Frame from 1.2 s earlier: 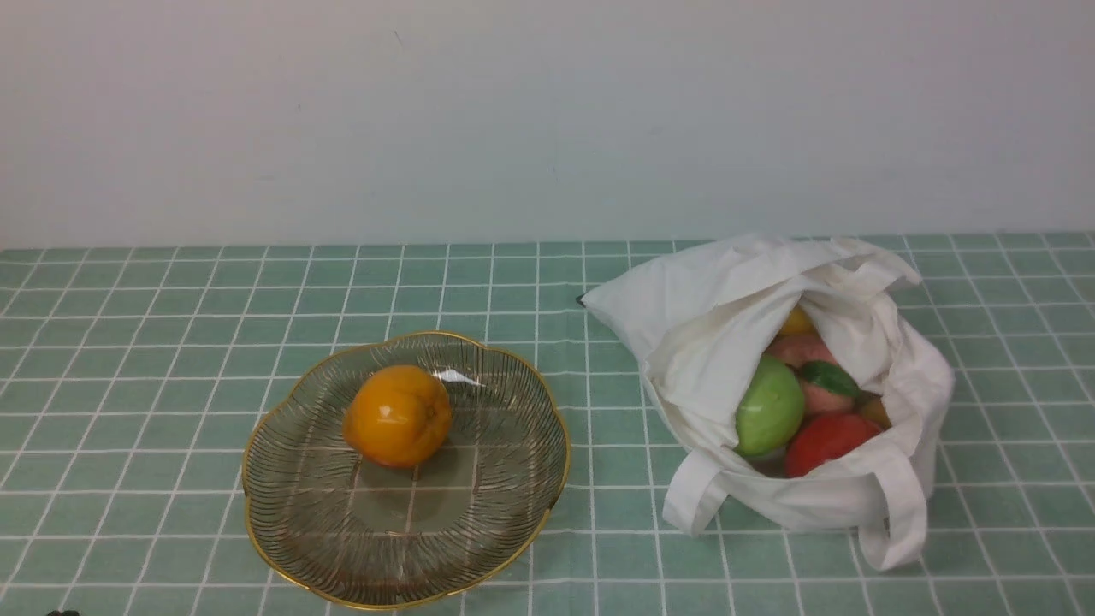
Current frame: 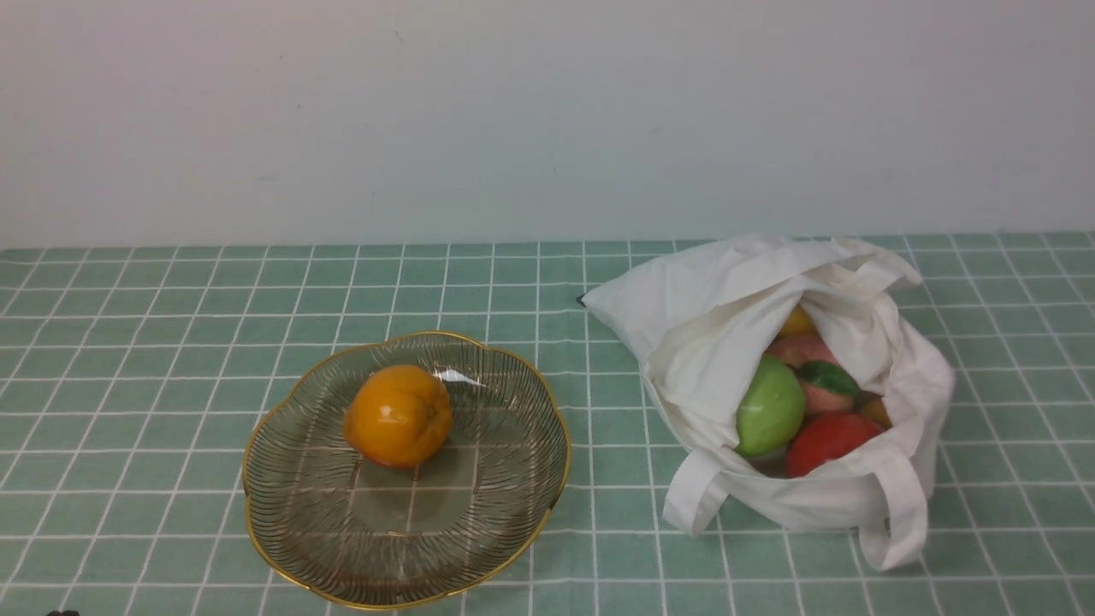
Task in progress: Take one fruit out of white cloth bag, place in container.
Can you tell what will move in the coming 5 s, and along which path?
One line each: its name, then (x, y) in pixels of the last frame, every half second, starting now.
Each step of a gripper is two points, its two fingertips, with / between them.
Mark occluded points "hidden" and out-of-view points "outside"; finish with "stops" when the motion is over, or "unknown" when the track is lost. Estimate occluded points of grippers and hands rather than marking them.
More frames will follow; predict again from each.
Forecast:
red apple: (835, 455) (835, 455) (835, 455) (835, 455) (835, 455) (838, 455) (857, 428) (890, 361) (649, 374) (465, 468) (428, 515)
robot's right gripper: outside outside outside (922, 408)/(923, 408) (826, 417)/(868, 398) (804, 451)/(872, 418) (819, 454)/(884, 429) (856, 339)/(932, 313) (628, 307)/(698, 269) (428, 487)/(489, 437) (396, 495)/(468, 437)

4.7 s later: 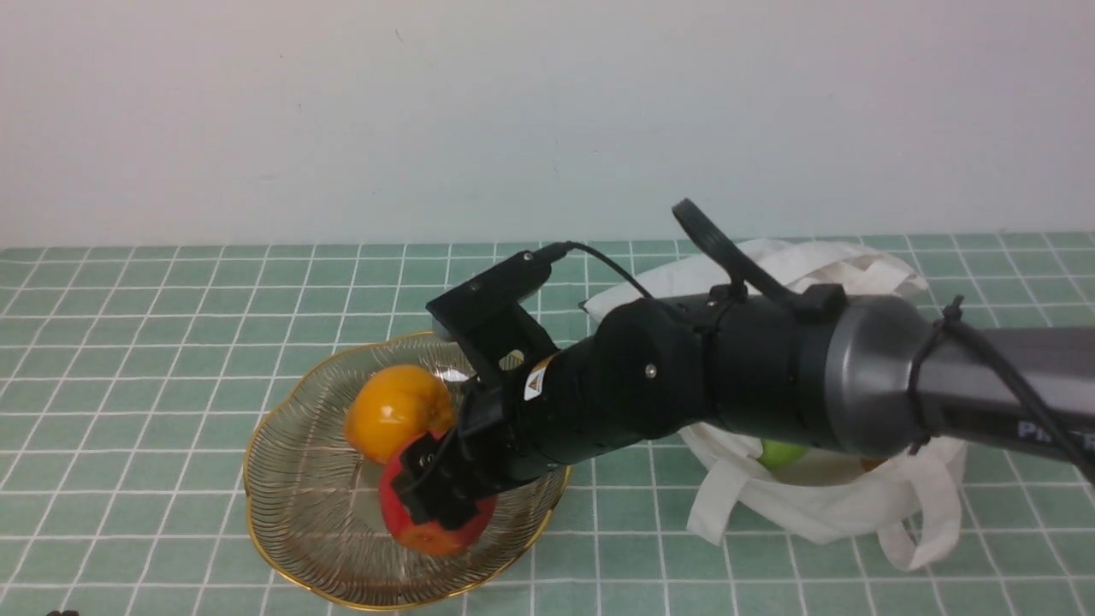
red apple: (438, 496) (421, 527) (428, 514) (438, 517) stops
robot's right gripper: (408, 489)/(468, 441) (401, 493)/(467, 437) (730, 114)/(730, 113) outside outside outside outside outside outside stops

